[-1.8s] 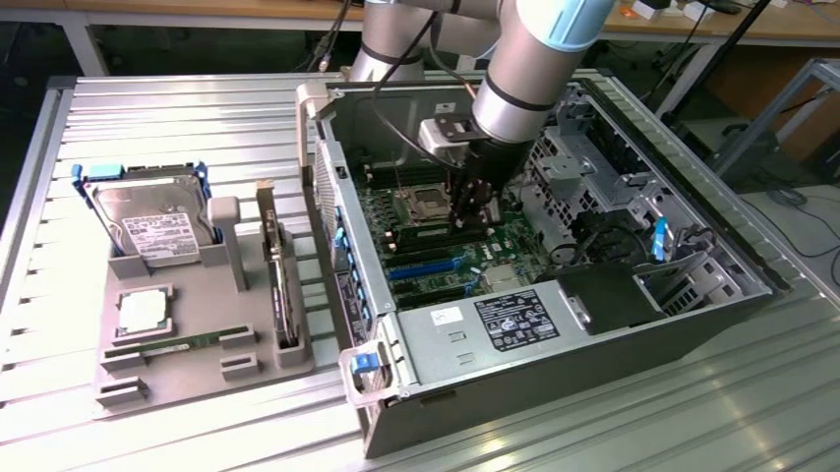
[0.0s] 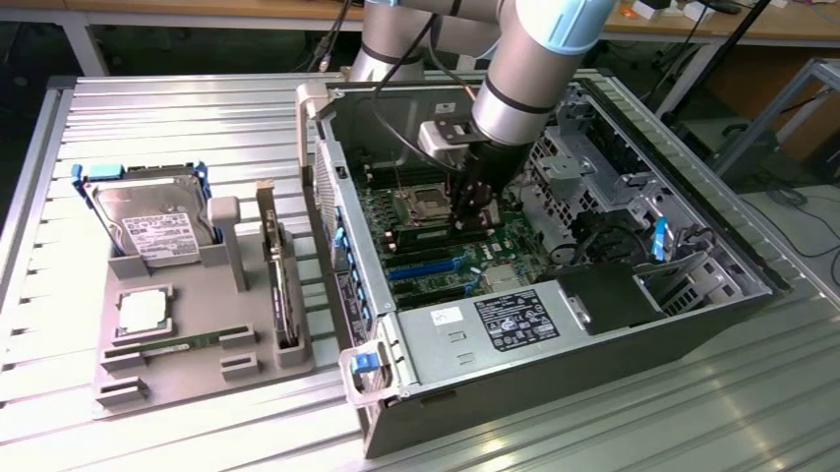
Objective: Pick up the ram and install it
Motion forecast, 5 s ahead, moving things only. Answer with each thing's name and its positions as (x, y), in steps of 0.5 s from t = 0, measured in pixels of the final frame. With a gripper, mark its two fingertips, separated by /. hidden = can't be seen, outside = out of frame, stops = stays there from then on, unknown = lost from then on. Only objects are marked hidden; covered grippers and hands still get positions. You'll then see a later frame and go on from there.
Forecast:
gripper: (451, 230)/(452, 233) (451, 232)/(452, 234) (453, 232)/(454, 234) (453, 232)/(454, 234) (453, 232)/(454, 234) (453, 233)/(454, 235) (453, 233)/(454, 235) (452, 235)/(453, 237) (452, 231)/(455, 237) (456, 219)/(459, 226) (463, 203)/(467, 209)

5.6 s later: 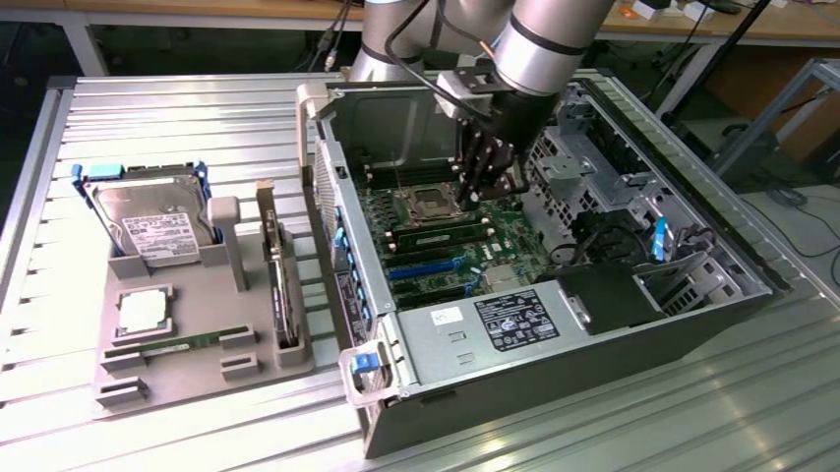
gripper: (463, 202)/(467, 208) (463, 201)/(467, 208) (463, 201)/(467, 208) (465, 203)/(466, 206) (477, 204)/(477, 204) (480, 212)/(480, 212) (490, 217)/(490, 217) (489, 218)/(489, 218) (487, 224)/(487, 224) (481, 218)/(481, 218) (463, 221)/(463, 221)

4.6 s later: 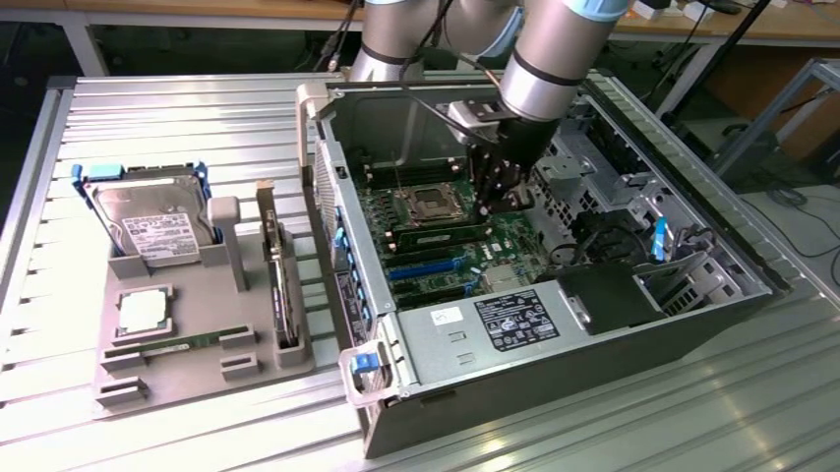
gripper: (476, 219)/(476, 219) (460, 222)/(460, 222) (435, 225)/(435, 225) (421, 227)/(421, 227) (410, 229)/(411, 229) (409, 235)/(409, 235) (408, 237)/(408, 237) (408, 238)/(408, 238) (422, 231)/(422, 231) (446, 228)/(447, 228) (478, 223)/(478, 223)

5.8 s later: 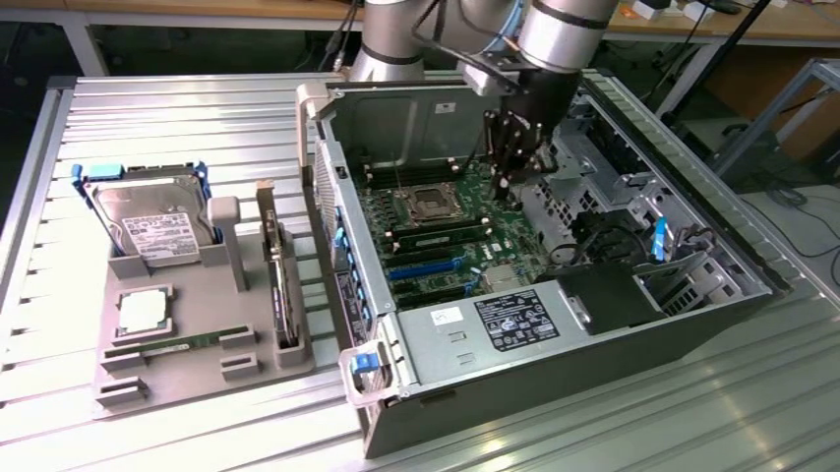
gripper: (495, 196)/(495, 196) (501, 178)/(501, 178) (501, 178)/(502, 178) (501, 177)/(501, 177) (500, 176)/(500, 176) (497, 176)/(498, 176) stops

